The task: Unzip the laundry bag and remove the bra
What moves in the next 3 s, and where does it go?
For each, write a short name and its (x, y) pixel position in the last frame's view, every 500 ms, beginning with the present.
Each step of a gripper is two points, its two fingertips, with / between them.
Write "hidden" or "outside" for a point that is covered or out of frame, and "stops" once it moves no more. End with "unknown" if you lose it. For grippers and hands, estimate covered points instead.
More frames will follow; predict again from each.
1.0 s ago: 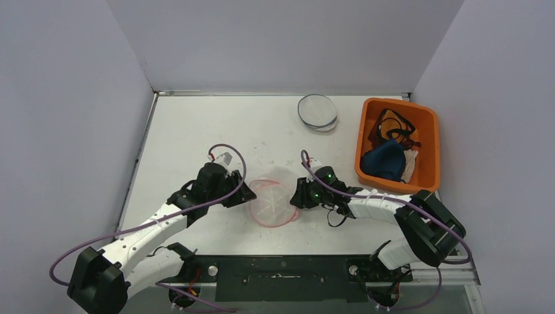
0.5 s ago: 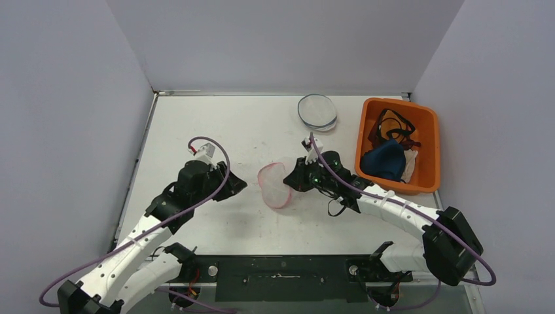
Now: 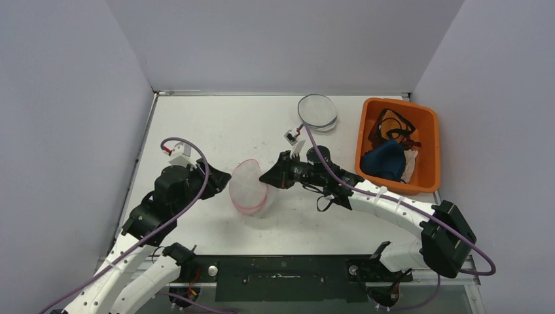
pink-rimmed mesh laundry bag: (251, 187) (269, 196) (277, 197) stops
robot's left gripper: (221, 178)/(229, 175) (227, 186)/(234, 183) (246, 194)/(252, 192) (250, 193)/(256, 192) (266, 191)/(269, 191) stops
robot's right gripper: (261, 178)/(262, 177) (285, 191)/(287, 191) (293, 192)/(296, 192) (289, 185)/(303, 182) (287, 195)/(290, 195) (291, 198)/(294, 198) (291, 198)/(298, 196)

